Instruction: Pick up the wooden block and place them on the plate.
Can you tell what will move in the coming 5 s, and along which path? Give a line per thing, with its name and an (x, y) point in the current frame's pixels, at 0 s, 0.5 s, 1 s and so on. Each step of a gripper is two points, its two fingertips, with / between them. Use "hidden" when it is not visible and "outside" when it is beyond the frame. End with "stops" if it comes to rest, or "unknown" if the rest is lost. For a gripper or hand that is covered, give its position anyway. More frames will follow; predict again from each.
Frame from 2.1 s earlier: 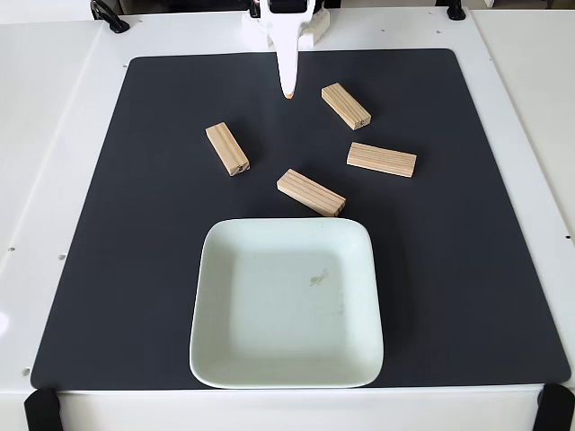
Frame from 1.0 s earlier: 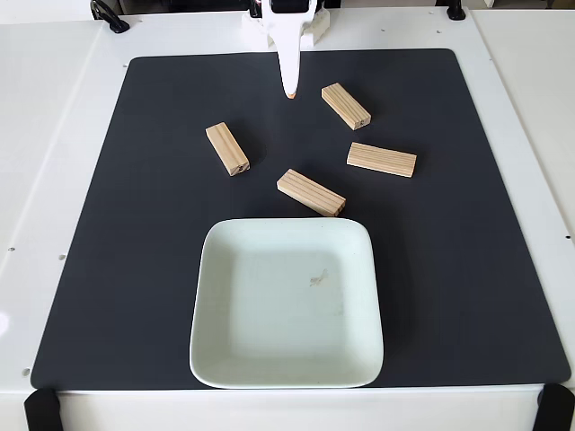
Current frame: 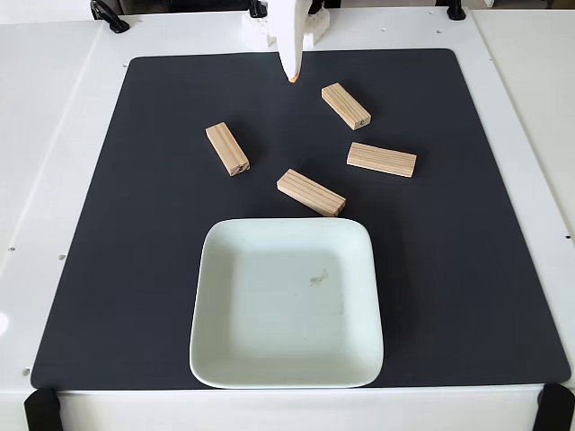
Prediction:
wooden block: (311, 192) (311, 192) (311, 192) (311, 192) (311, 192) (311, 192) (311, 192) (311, 192) (316, 177) (325, 152) (335, 114)
gripper: (292, 82)/(292, 82) (296, 124)/(296, 124) (308, 154)/(302, 159) (312, 156)/(284, 182) (311, 166)/(284, 193) (318, 170)/(290, 196) (318, 177)/(291, 204) (321, 185)/(293, 212) (329, 186)/(320, 194) (328, 182)/(319, 189) (336, 109)/(332, 116)

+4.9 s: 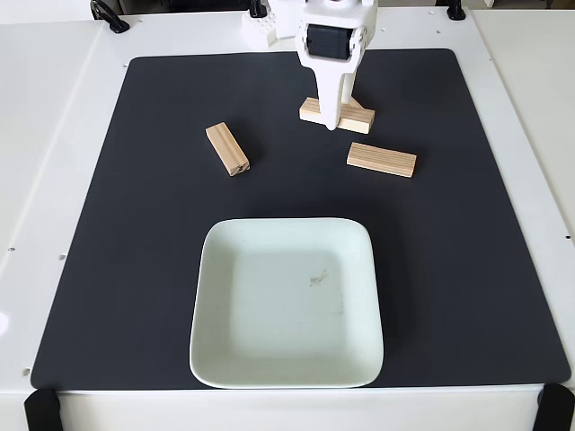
wooden block: (337, 116) (318, 135) (281, 242) (282, 281) (283, 321) (282, 321) (286, 322) (290, 322) stops
gripper: (338, 119)/(332, 126) (313, 134)/(316, 139) (275, 251)/(276, 254) (271, 314)/(271, 320) (284, 315)/(283, 322) (284, 315)/(283, 322) (284, 316)/(281, 341) (295, 269)/(294, 288) (332, 104)/(332, 104) (291, 28)/(291, 28) (191, 57)/(191, 57)

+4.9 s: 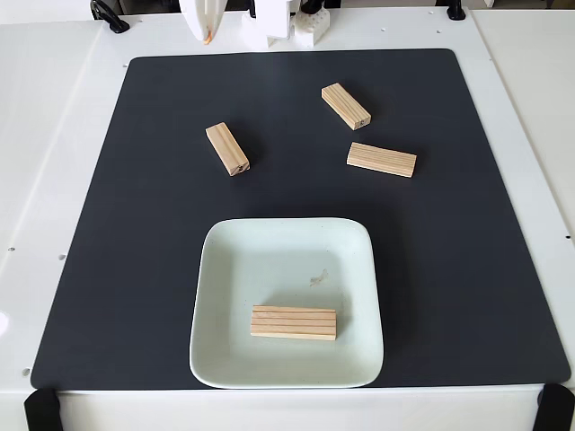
wooden block: (227, 149) (227, 149) (234, 147) (235, 146) stops
gripper: (207, 43)/(207, 43) (201, 124)/(201, 124) (217, 140)/(217, 140) (225, 96)/(225, 96) (246, 101)/(245, 101) (241, 113)/(236, 115) (248, 110)/(190, 127) (248, 131)/(190, 147) (259, 144)/(203, 159) (260, 152)/(218, 162) (260, 153)/(248, 156)

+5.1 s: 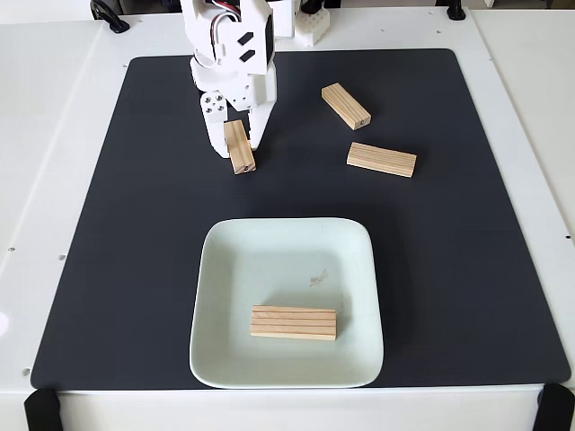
wooden block: (239, 146) (248, 140) (258, 213) (268, 285) (270, 313) (269, 324) (269, 335) stops
gripper: (260, 152)/(248, 155) (256, 89)/(245, 91) (240, 69)/(236, 63) (276, 258)/(275, 260) (280, 325)/(280, 329) (281, 325)/(279, 331) (282, 316)/(273, 344) (325, 211)/(326, 210) (363, 60)/(363, 60) (349, 67)/(350, 67) (338, 85)/(339, 85)

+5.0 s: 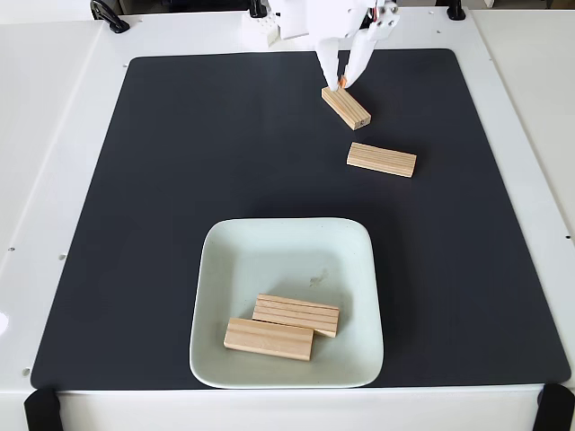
wooden block: (346, 106) (346, 106) (346, 106) (346, 106) (346, 106) (346, 106) (349, 106) (375, 95) (362, 29) (330, 185) (298, 244)
gripper: (337, 88)/(339, 87) (324, 86)/(379, 73) (319, 93)/(370, 80) (322, 106)/(373, 93) (326, 106)/(373, 93) (327, 116)/(357, 108) (327, 116)/(338, 113) (360, 103)/(376, 101) (361, 47)/(373, 35) (337, 182)/(340, 183) (311, 245)/(310, 250)

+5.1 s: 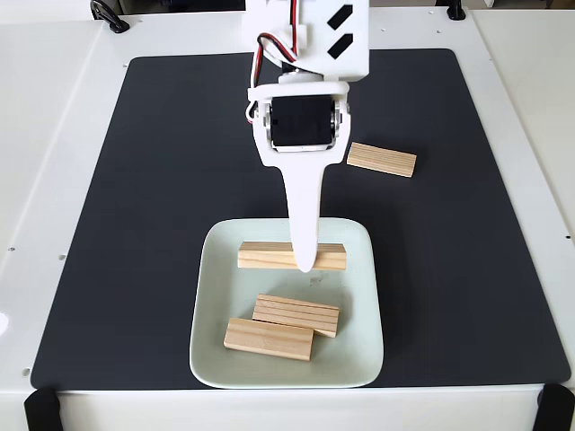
wooden block: (292, 256) (275, 265) (258, 273) (251, 298) (252, 333) stops
gripper: (306, 247)/(305, 252) (287, 251)/(285, 256) (265, 269)/(262, 275) (275, 265)/(264, 288) (290, 243)/(285, 259) (369, 92)/(369, 92) (360, 103)/(360, 103) (382, 102)/(382, 103) (398, 126)/(398, 137) (385, 141)/(379, 173) (378, 146)/(372, 176)

